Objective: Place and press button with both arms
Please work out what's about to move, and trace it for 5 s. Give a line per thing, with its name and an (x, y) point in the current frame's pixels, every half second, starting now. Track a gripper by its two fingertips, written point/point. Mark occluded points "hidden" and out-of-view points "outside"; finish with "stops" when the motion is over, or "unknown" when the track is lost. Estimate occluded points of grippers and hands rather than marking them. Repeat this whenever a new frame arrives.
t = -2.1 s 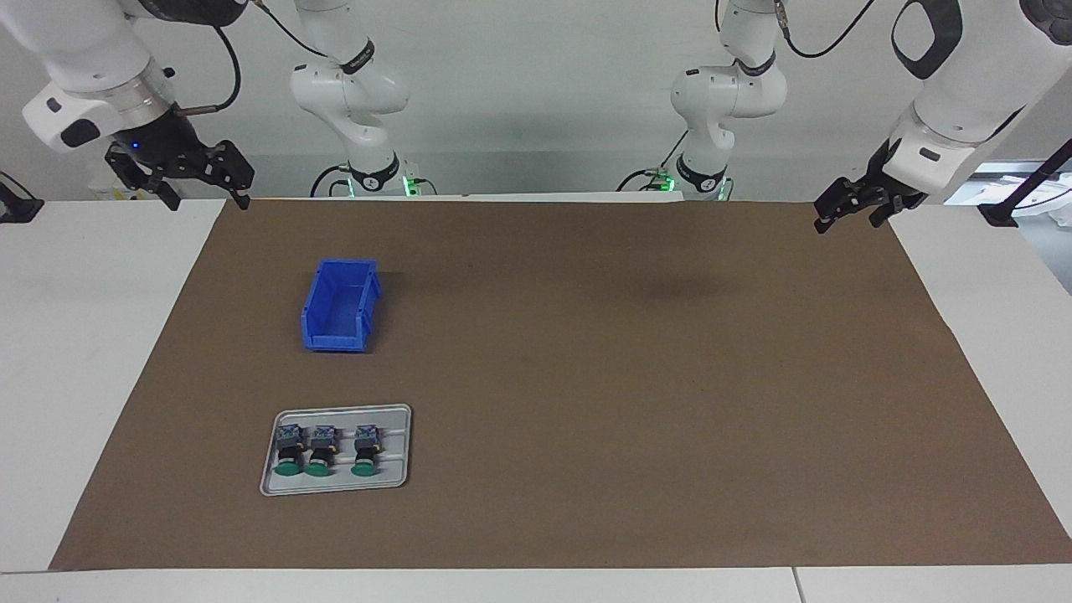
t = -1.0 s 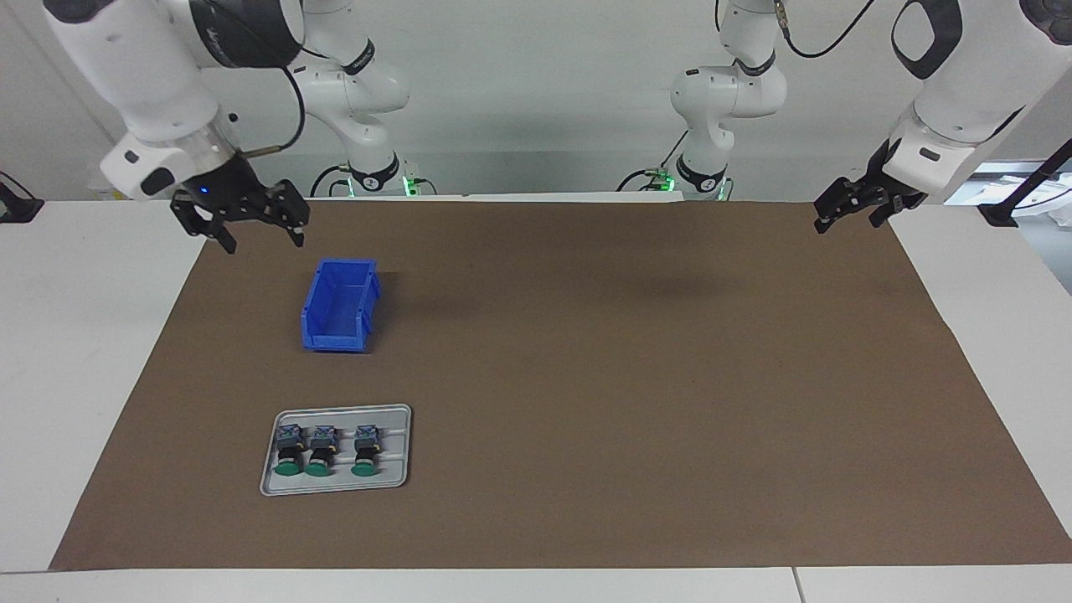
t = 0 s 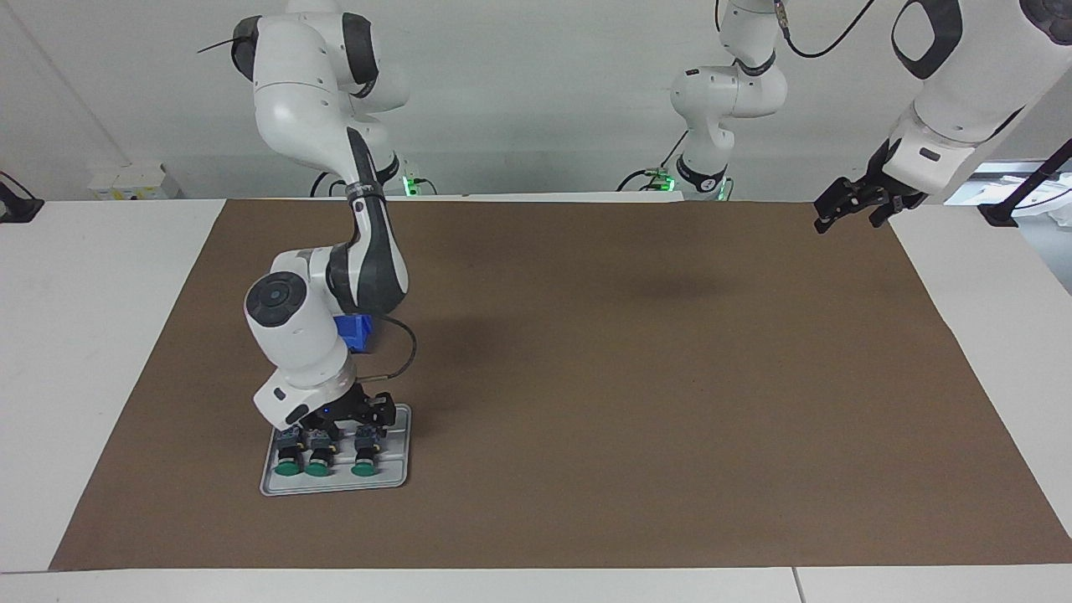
green push button: (365, 451) (365, 451) (363, 448) (398, 408) (505, 349) (559, 336) (587, 338) stops
robot's left gripper: (824, 227)/(876, 220) (824, 227)/(876, 220) (823, 227)/(875, 220) (828, 227)/(881, 220) (828, 227)/(882, 220) (828, 227)/(882, 220) (831, 227)/(884, 219) (830, 228)/(883, 218) (825, 231)/(875, 217) (759, 248)/(800, 224) (685, 274)/(711, 239)
robot's right gripper: (337, 437)/(382, 434) (345, 448)/(384, 445) (356, 447)/(378, 446) (380, 392)/(403, 391) (511, 333)/(530, 342) (568, 329)/(575, 345) (593, 333)/(595, 349) (582, 318)/(591, 356) (424, 263)/(445, 305) (265, 212)/(309, 239) (209, 222)/(266, 228)

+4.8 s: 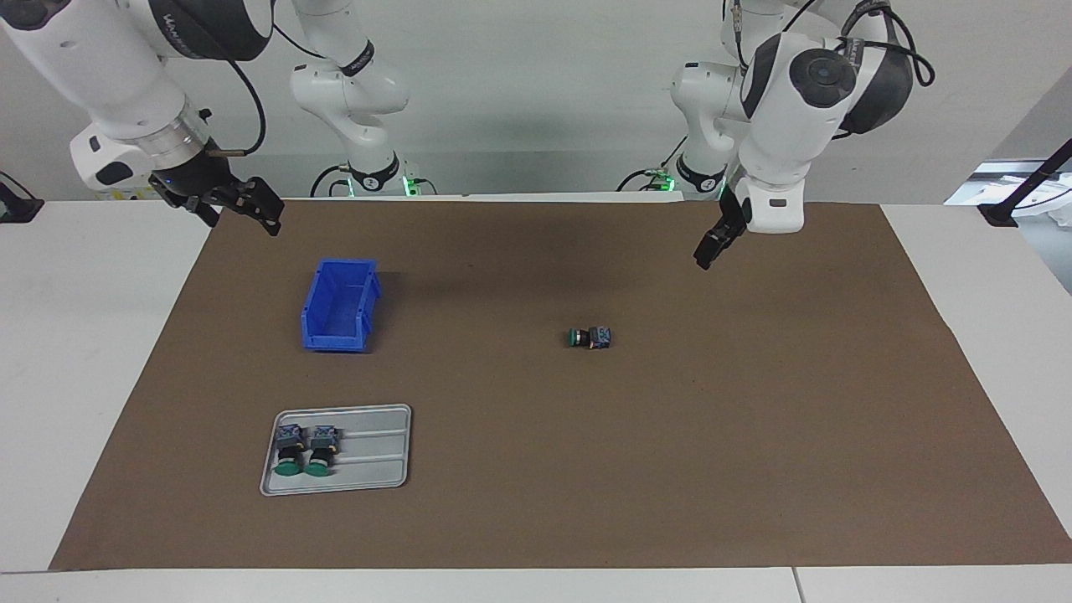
robot's left gripper: (707, 264)/(738, 232) (643, 299)/(658, 260) (608, 338)/(613, 299) (593, 353)/(594, 315) (591, 353)/(588, 317) (589, 351)/(587, 323) (585, 345)/(584, 331) (586, 346)/(585, 333) (588, 342)/(587, 328) (577, 345)/(574, 331) (588, 357)/(584, 342)

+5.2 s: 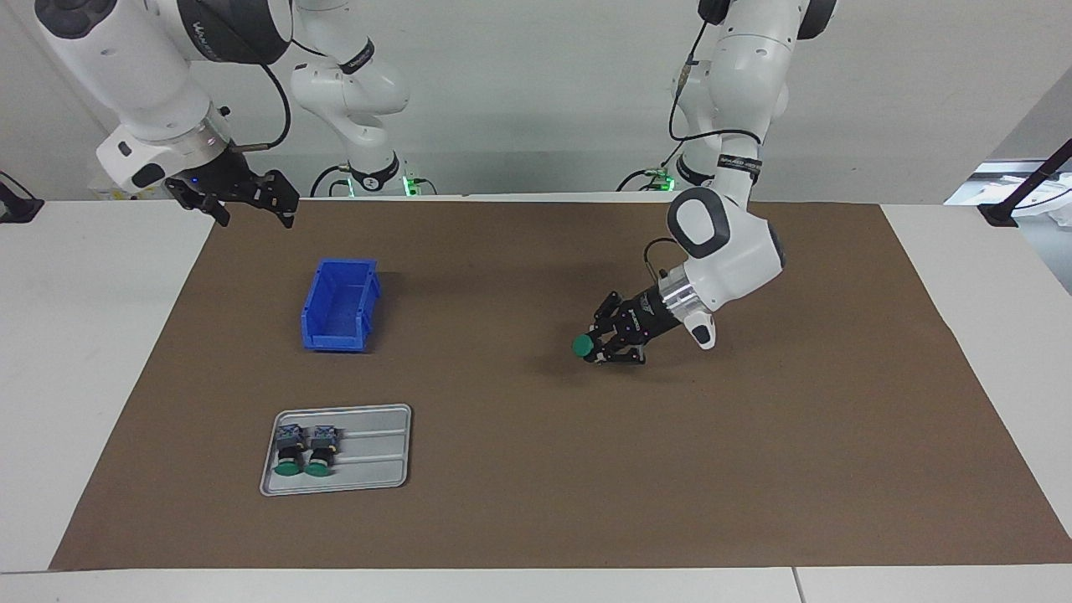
robot's left gripper: (589, 359)/(585, 344) (597, 357)/(593, 342) (601, 353)/(597, 338) (588, 355)/(583, 340) (580, 352)/(576, 339) (580, 353)/(576, 340) (582, 356)/(576, 337) (589, 362)/(579, 334) (597, 361)/(583, 325) (608, 346)/(601, 313) (629, 335)/(635, 307)

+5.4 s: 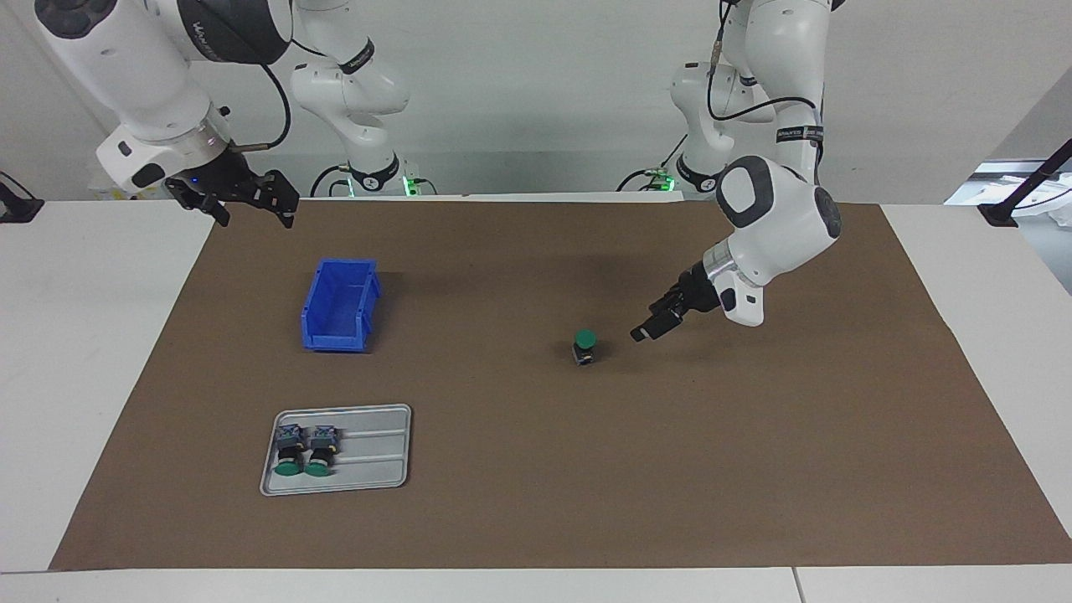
robot's left gripper: (637, 336)/(654, 312) (617, 332)/(645, 318) (602, 325)/(609, 323) (592, 336)/(592, 336) (587, 336)/(587, 336) (587, 335)/(587, 335) (587, 338)/(587, 337) (609, 332)/(612, 331) (689, 343)/(721, 326) (786, 307)/(829, 292) (817, 245)/(868, 233)
robot's right gripper: (228, 221)/(288, 223) (228, 221)/(288, 223) (228, 221)/(288, 223) (228, 221)/(288, 223) (228, 221)/(288, 223) (228, 221)/(288, 223) (228, 221)/(288, 223) (228, 221)/(287, 223) (228, 221)/(287, 223) (294, 228)/(356, 222) (498, 273)/(553, 264)

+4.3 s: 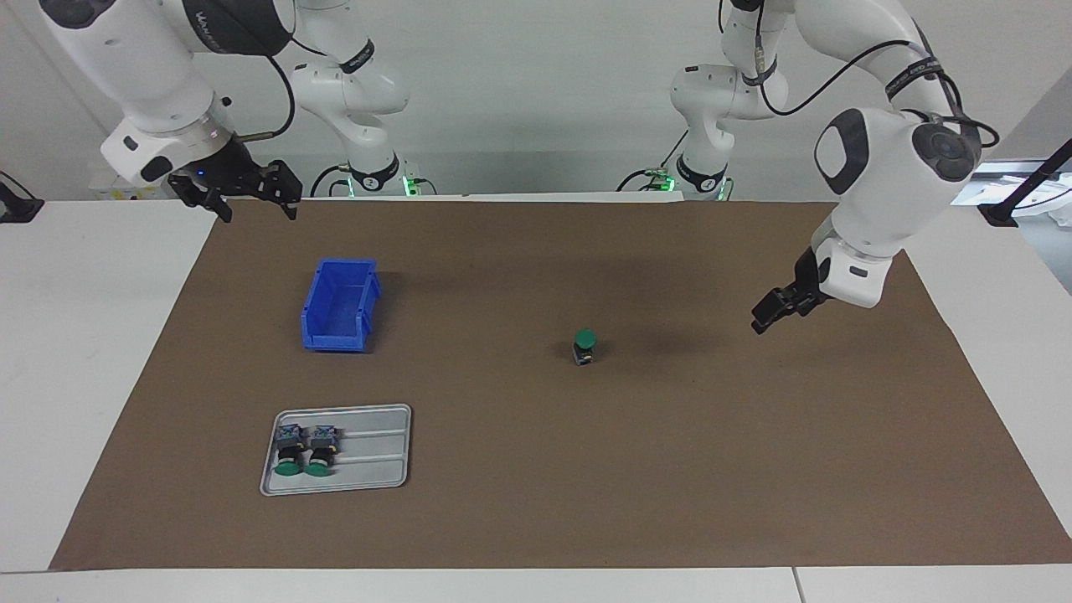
green push button: (585, 347) (585, 347) (585, 347) (585, 347) (581, 345) (491, 329) (362, 301) (327, 289) (334, 296) stops
robot's left gripper: (759, 328)/(800, 311) (809, 268)/(859, 256) (817, 227)/(869, 216) (817, 224)/(869, 214) (819, 213)/(872, 203) (826, 211)/(879, 201) (826, 211)/(879, 201) (829, 203)/(881, 194) (838, 192)/(890, 184) (838, 194)/(890, 186) (836, 202)/(888, 195)
robot's right gripper: (231, 217)/(292, 215) (424, 249)/(482, 241) (554, 312)/(603, 301) (564, 346)/(607, 334) (572, 348)/(590, 343) (503, 340)/(520, 338) (333, 288)/(351, 287) (317, 286)/(333, 286) (328, 294)/(344, 294) stops

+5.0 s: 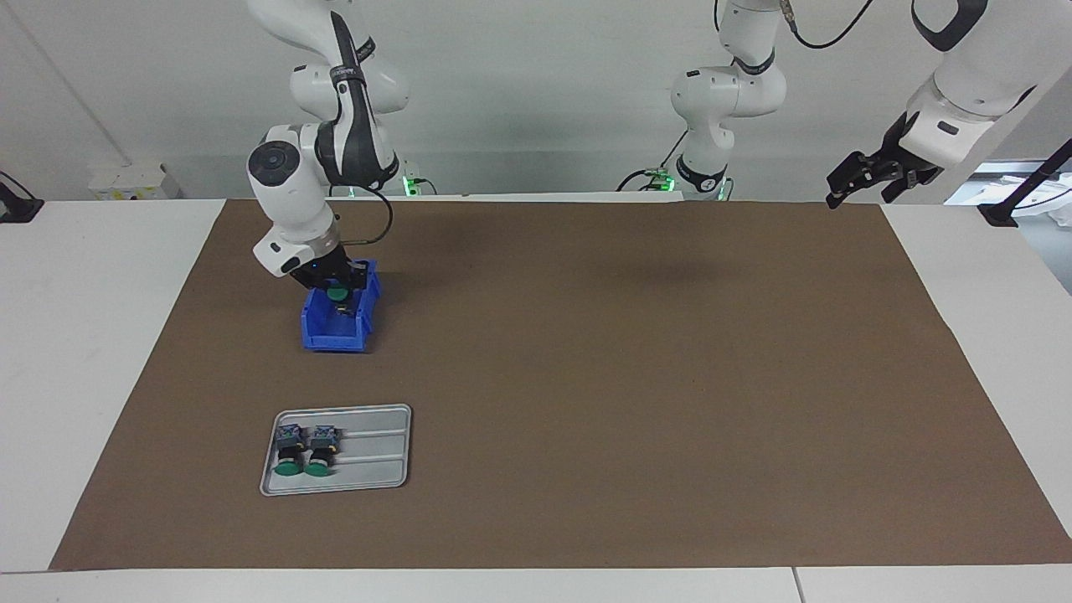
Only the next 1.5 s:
robot's right gripper: (335, 297)/(351, 297) (330, 296)/(355, 296) (304, 278)/(344, 279) (242, 212)/(303, 214)

